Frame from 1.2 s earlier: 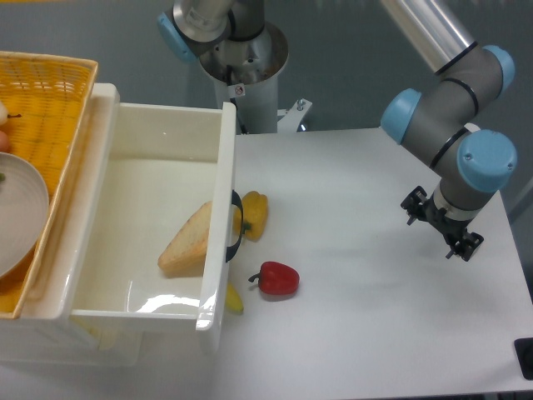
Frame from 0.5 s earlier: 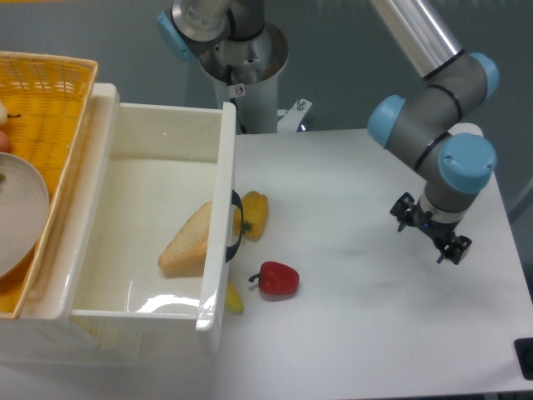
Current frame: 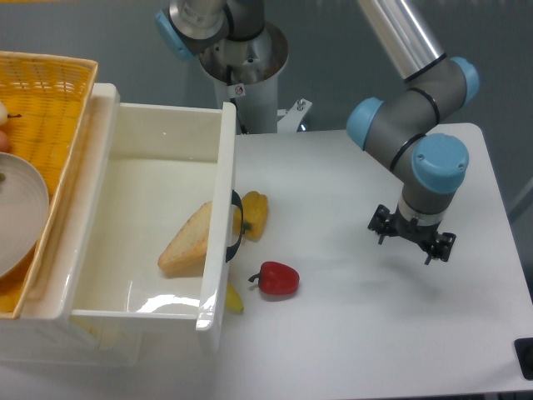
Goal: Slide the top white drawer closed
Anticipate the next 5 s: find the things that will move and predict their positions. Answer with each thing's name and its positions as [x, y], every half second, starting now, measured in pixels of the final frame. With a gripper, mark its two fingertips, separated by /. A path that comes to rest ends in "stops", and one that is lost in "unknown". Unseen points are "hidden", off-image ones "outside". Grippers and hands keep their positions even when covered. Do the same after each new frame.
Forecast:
white drawer with black handle: [150, 223] [150, 223] [150, 223] [150, 223] [150, 223] [150, 223] [149, 223] [146, 222] [138, 222] [127, 222] [108, 222]
triangular bread slice: [190, 242] [190, 242] [190, 242] [190, 242] [190, 242] [190, 242] [189, 241] [186, 239] [178, 239] [166, 239] [148, 239]
gripper: [426, 258]/[384, 240] [397, 260]/[364, 252] [357, 247]/[357, 247] [326, 255]/[326, 255] [303, 243]/[303, 243] [268, 230]/[268, 230] [250, 227]/[250, 227] [239, 221]/[239, 221] [234, 218]/[234, 218] [222, 217]/[222, 217] [206, 216]/[206, 216]

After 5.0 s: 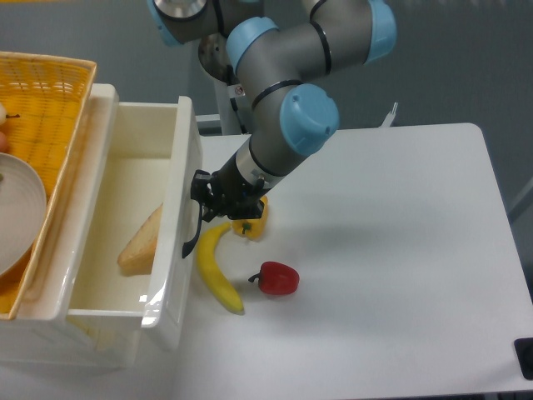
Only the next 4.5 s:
white drawer with black handle: [108, 222] [90, 221] [72, 221] [51, 221] [39, 222] stops
triangular bread slice: [148, 239] [129, 239] [111, 239] [97, 239] hidden hidden hidden hidden hidden hidden
gripper: [206, 216]/[206, 216] [192, 216]/[192, 216] [172, 214]/[172, 214] [153, 211]/[153, 211] [140, 218]/[140, 218] [169, 224]/[158, 218] [268, 225]/[240, 217] [378, 227]/[329, 215] [451, 220]/[404, 205] [484, 229]/[441, 206]

